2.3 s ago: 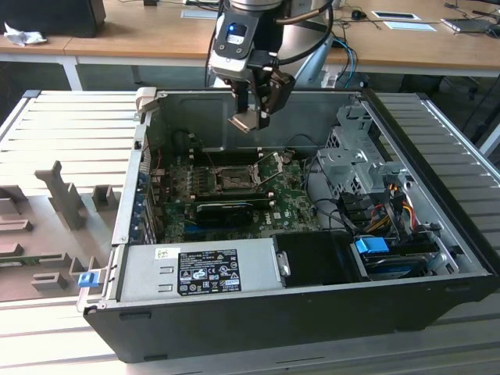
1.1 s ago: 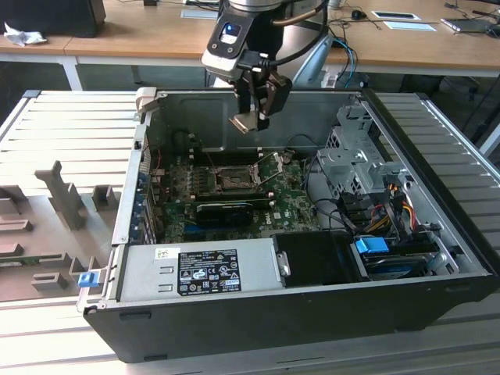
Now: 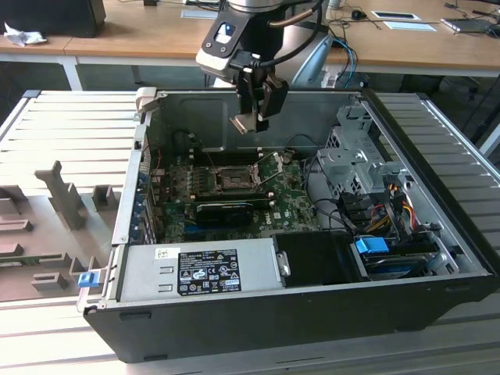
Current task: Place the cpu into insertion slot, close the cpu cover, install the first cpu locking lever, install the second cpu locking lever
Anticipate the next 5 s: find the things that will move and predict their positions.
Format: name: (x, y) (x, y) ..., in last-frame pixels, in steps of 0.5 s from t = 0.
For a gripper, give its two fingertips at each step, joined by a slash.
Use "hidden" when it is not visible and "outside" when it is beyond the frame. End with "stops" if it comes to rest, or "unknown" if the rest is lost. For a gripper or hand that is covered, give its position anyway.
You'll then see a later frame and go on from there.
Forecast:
silver cpu chip: (246, 123) (247, 124) (247, 125) (247, 127) (247, 129) (247, 131) (247, 132) stops
gripper: (262, 138)/(249, 122) (262, 139)/(250, 123) (261, 140)/(251, 124) (261, 143)/(252, 127) (260, 146)/(252, 129) (259, 148)/(253, 131) (259, 149)/(253, 132) stops

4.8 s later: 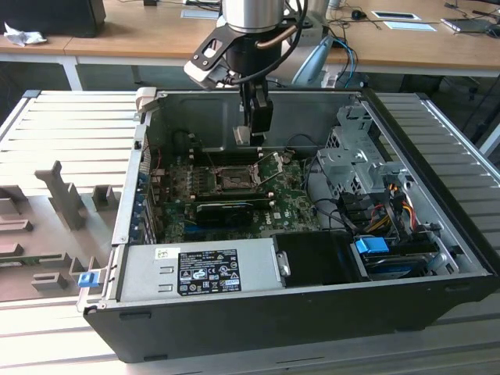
silver cpu chip: (247, 135) (247, 136) (247, 137) (247, 138) (247, 139) (246, 140) (246, 142) (245, 146) (244, 151) (243, 157) (242, 162)
gripper: (259, 152)/(253, 135) (258, 153)/(253, 136) (258, 153)/(253, 136) (258, 155)/(253, 137) (258, 155)/(253, 138) (258, 156)/(253, 139) (258, 159)/(253, 142) (257, 164)/(252, 147) (256, 170)/(252, 153) (255, 174)/(250, 157) (254, 179)/(249, 162)

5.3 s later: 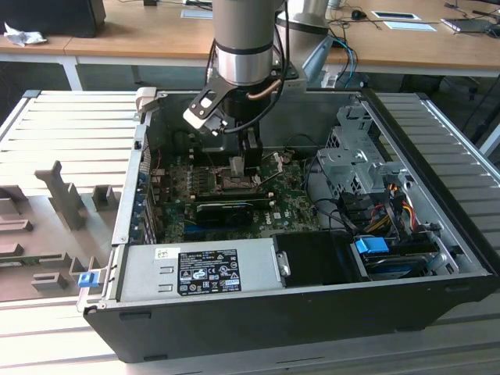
silver cpu chip: (241, 166) (239, 168) (238, 169) (237, 170) (237, 170) (236, 170) (236, 171) (235, 173) stops
gripper: (253, 183)/(249, 166) (252, 185)/(248, 168) (249, 186)/(246, 169) (249, 187)/(245, 170) (249, 187)/(245, 170) (248, 186)/(244, 170) (246, 189)/(243, 172) (242, 189)/(239, 173) (242, 193)/(239, 176) stops

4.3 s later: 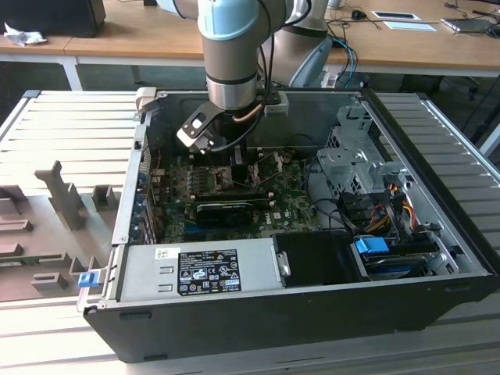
gripper: (242, 193)/(240, 177) (242, 194)/(240, 178) (242, 195)/(240, 178) (242, 195)/(240, 176) (243, 192)/(240, 173) (242, 185)/(241, 177) (241, 180)/(241, 180) (241, 178)/(241, 178) (241, 176)/(241, 175) stops

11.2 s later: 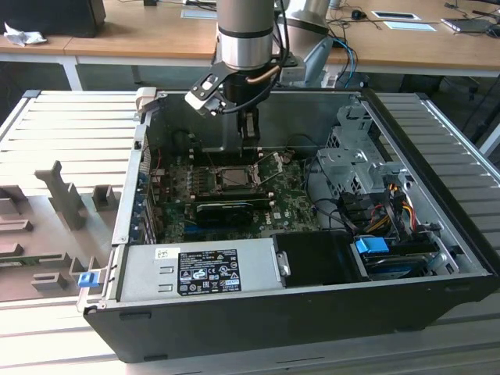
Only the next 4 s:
gripper: (250, 163)/(250, 163) (252, 161)/(252, 161) (261, 160)/(261, 160) (269, 160)/(269, 160) (276, 161)/(276, 161) (281, 161)/(281, 161) (285, 161)/(285, 161) (288, 161)/(288, 161) (290, 162)/(290, 161)

